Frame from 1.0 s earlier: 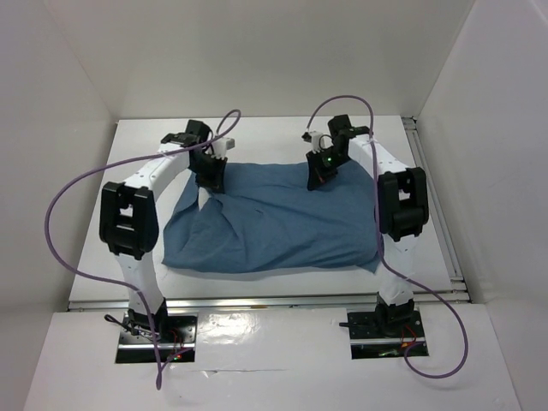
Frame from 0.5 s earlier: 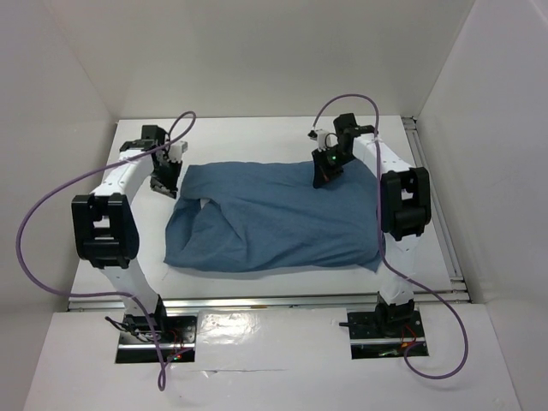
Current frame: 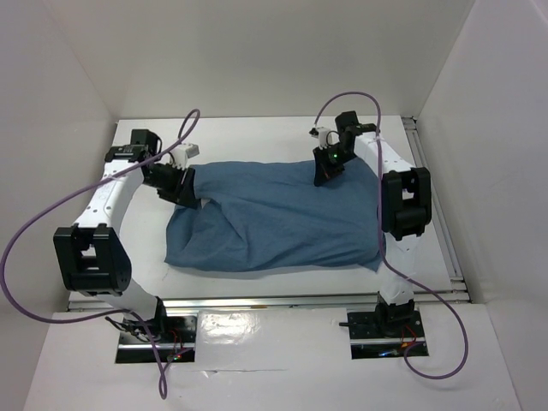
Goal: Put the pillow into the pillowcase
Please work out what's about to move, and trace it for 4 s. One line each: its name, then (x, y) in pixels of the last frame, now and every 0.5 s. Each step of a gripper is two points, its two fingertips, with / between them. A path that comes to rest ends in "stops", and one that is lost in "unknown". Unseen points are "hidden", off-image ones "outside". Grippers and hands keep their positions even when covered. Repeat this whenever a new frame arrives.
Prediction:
robot's left gripper: (188, 203)/(197, 206) (197, 204)/(205, 207) (204, 202)/(211, 205) (210, 212)/(210, 212) (189, 232)/(189, 232) (177, 234)/(187, 241) (176, 159)/(199, 162) (184, 184)/(206, 184) (173, 182)/(198, 182)
robot's right gripper: (316, 184)/(316, 184) (316, 183)/(316, 183) (316, 184)/(316, 184) (316, 184)/(316, 184) (316, 185)/(316, 185) (317, 185)/(317, 185) (330, 170)/(340, 165) (339, 174)/(361, 171) (344, 172)/(368, 170)

